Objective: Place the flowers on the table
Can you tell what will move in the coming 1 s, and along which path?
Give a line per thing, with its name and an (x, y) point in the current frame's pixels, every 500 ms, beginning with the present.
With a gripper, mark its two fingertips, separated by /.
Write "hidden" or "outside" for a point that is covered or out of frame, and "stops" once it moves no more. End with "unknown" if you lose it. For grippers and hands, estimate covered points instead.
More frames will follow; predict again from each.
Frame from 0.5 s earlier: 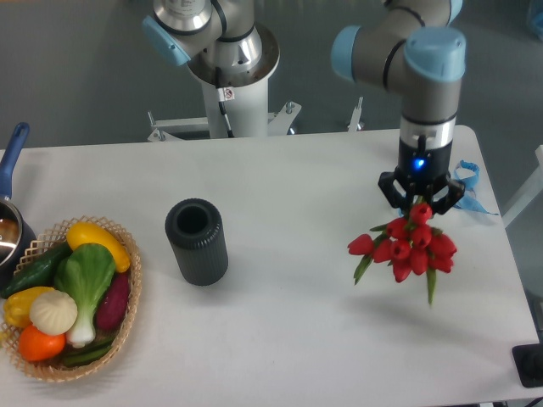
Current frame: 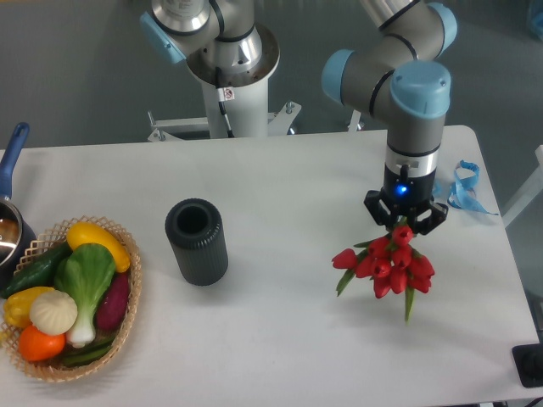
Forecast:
red tulip bouquet: (389, 265) (356, 282) (338, 299)
black robot gripper: (394, 237)/(406, 241) (362, 251)/(380, 257) (347, 252)/(387, 265)

